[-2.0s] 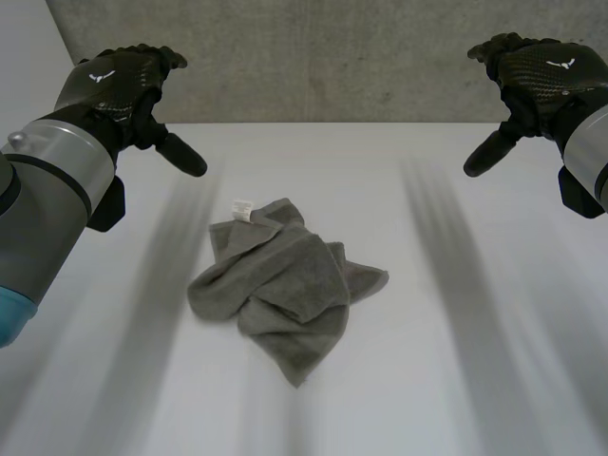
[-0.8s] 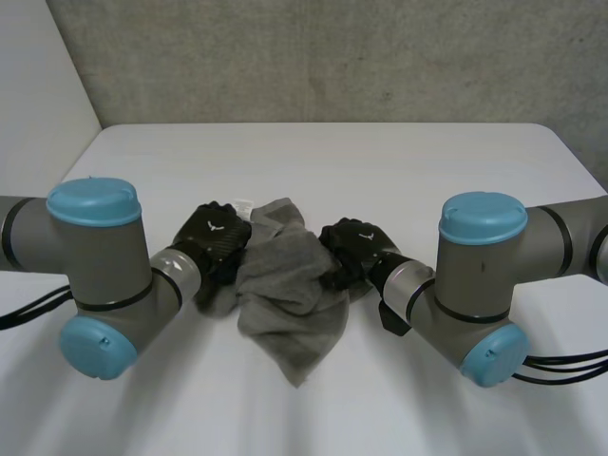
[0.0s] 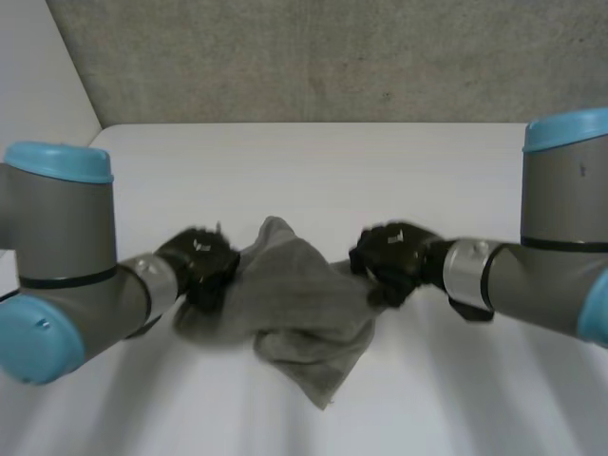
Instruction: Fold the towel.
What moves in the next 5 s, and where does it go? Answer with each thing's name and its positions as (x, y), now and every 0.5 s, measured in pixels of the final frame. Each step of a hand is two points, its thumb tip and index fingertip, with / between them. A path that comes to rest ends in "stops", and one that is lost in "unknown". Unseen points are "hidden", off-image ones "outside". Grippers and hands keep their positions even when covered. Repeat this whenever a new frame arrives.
gray towel: (291, 302) (317, 103) (308, 239) (306, 264) (306, 264) (312, 255) (291, 279) (262, 313) (244, 333) (253, 294) (292, 202)
left robot hand: (213, 306)/(236, 260) (211, 76)/(222, 33) (212, 246)/(251, 161) (264, 267)/(297, 181) (296, 300)/(325, 234) (294, 284)/(320, 237) (270, 290)/(295, 229) (241, 305)/(267, 223) (210, 332)/(238, 246) (200, 262)/(212, 223) (221, 194)/(219, 139)
right robot hand: (372, 299)/(354, 266) (382, 116)/(353, 68) (386, 282)/(330, 193) (401, 298)/(374, 210) (402, 295)/(392, 241) (406, 267)/(399, 234) (393, 278)/(375, 227) (376, 299)/(344, 223) (348, 316)/(316, 244) (343, 225)/(331, 199) (401, 112)/(391, 69)

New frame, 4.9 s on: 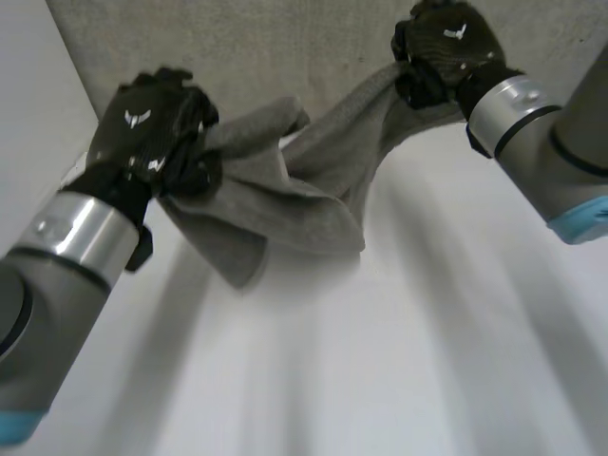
gray towel: (295, 179) (283, 294) (283, 294) (283, 294) (283, 294) (266, 277) (296, 181) (325, 242) (324, 265) (323, 266) (321, 260)
left robot hand: (215, 180)/(213, 142) (245, 250)/(242, 127) (270, 312)/(320, 224) (256, 308)/(301, 243) (243, 305)/(281, 261) (206, 243)/(227, 209) (188, 164)/(199, 134) (202, 286)/(231, 246) (183, 331)/(220, 280) (184, 355)/(222, 298) (188, 337)/(212, 299)
right robot hand: (403, 89)/(398, 57) (391, 202)/(365, 116) (388, 343)/(352, 244) (355, 345)/(331, 279) (322, 347)/(310, 314) (337, 277)/(313, 247) (338, 227)/(309, 190) (354, 306)/(298, 232) (417, 316)/(385, 219) (409, 329)/(400, 233) (380, 297)/(380, 254)

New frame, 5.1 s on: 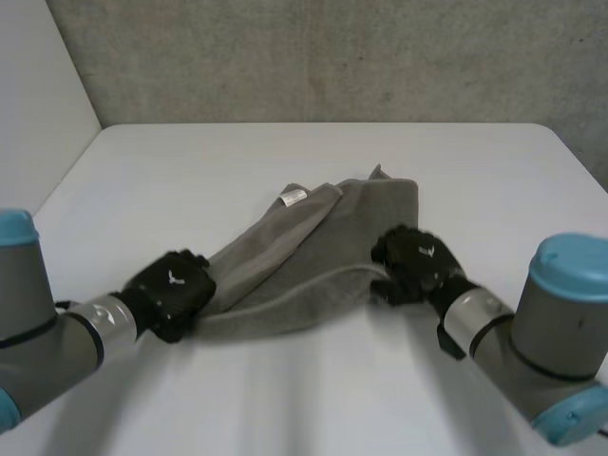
gray towel: (321, 258) (306, 245) (318, 270) (319, 268) (314, 270) (311, 271) (318, 267) (321, 279) (317, 144) (315, 197) (323, 240)
left robot hand: (188, 331)/(209, 298) (158, 204)/(169, 178) (172, 274)/(183, 249) (174, 258)/(185, 232) (178, 275)/(193, 249) (184, 299)/(204, 271) (199, 313)/(216, 283) (197, 338)/(217, 308) (193, 94)/(207, 66) (182, 194)/(196, 161) (200, 272)/(227, 230)
right robot hand: (374, 288)/(375, 258) (353, 256)/(321, 234) (367, 332)/(344, 236) (362, 361)/(349, 269) (371, 328)/(357, 269) (381, 286)/(364, 260) (375, 270)/(363, 243) (389, 310)/(372, 281) (394, 106)/(378, 79) (383, 224)/(362, 194) (390, 260)/(366, 225)

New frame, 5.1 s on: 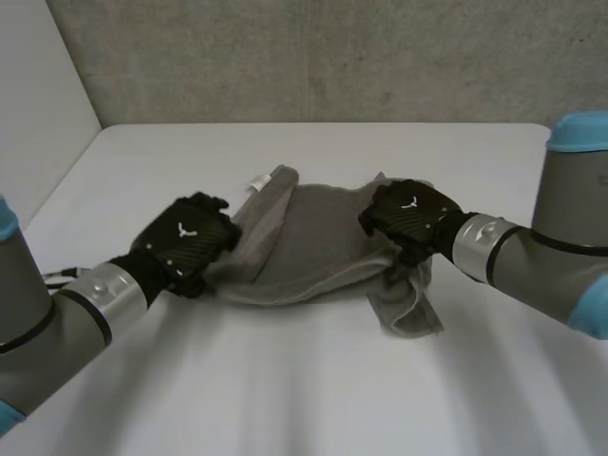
gray towel: (325, 249) (329, 256) (329, 256) (329, 254) (323, 242) (308, 241) (309, 242) (309, 244) (309, 247) (308, 249) (306, 252)
left robot hand: (203, 288)/(234, 244) (203, 329)/(233, 273) (205, 325)/(229, 275) (202, 304)/(218, 275) (188, 266)/(199, 239) (178, 248)/(187, 219) (174, 250)/(183, 222) (171, 253)/(179, 225) (175, 259)/(183, 232) (184, 268)/(193, 241) (186, 276)/(197, 249)
right robot hand: (391, 267)/(367, 231) (381, 330)/(363, 229) (412, 348)/(406, 247) (414, 343)/(414, 260) (395, 272)/(397, 250) (371, 270)/(370, 238) (366, 304)/(361, 255) (362, 339)/(352, 272) (353, 338)/(346, 271) (342, 314)/(342, 258) (342, 298)/(340, 255)

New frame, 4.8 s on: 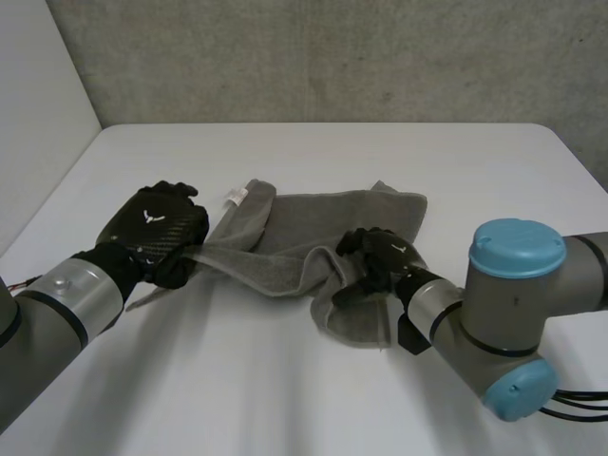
gray towel: (308, 251) (304, 255) (299, 259) (294, 259) (288, 260) (288, 257) (293, 256) (297, 250) (298, 247) (298, 239) (300, 234)
left robot hand: (189, 274)/(199, 246) (183, 280)/(195, 254) (180, 291)/(196, 266) (192, 319)/(212, 291) (204, 347)/(229, 316) (209, 383)/(265, 309) (230, 362)/(272, 274) (239, 353)/(267, 270) (251, 355)/(274, 275) (277, 351)/(292, 266) (259, 322)/(268, 269)
right robot hand: (335, 300)/(339, 251) (352, 295)/(342, 261) (364, 291)/(343, 270) (358, 294)/(334, 271) (353, 297)/(326, 272) (358, 271)/(342, 250) (397, 237)/(382, 215) (414, 206)/(402, 184) (416, 191)/(405, 169) (412, 180)/(397, 157) (416, 180)/(401, 155)

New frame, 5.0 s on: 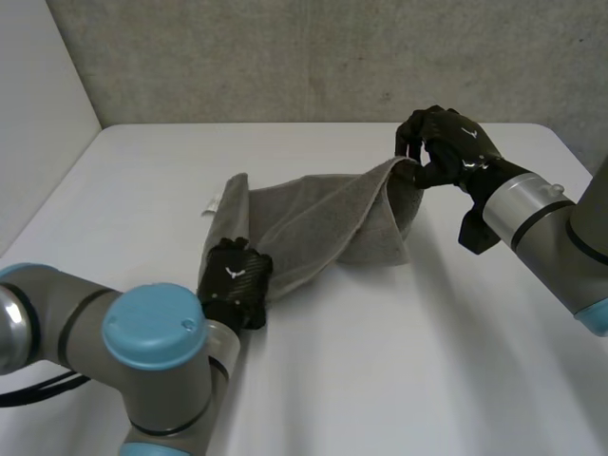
gray towel: (300, 234) (310, 227) (321, 238) (326, 242) (310, 230) (312, 234) (296, 219) (245, 206) (273, 245) (296, 229) (315, 236)
left robot hand: (259, 322)/(268, 269) (231, 276)/(237, 237) (223, 257)/(229, 226) (220, 222)/(225, 192) (213, 173)/(216, 141) (215, 178)/(219, 145) (205, 159)/(208, 126) (129, 135)/(127, 106) (169, 215)/(177, 187) (187, 200)/(198, 173) (191, 258)/(210, 228)
right robot hand: (416, 180)/(401, 155) (411, 182)/(393, 160) (424, 225)/(418, 157) (415, 286)/(414, 189) (378, 323)/(375, 233) (372, 313)/(366, 213) (339, 325)/(337, 235) (386, 289)/(394, 226) (403, 268)/(384, 244) (446, 199)/(429, 174) (426, 241)/(408, 217)

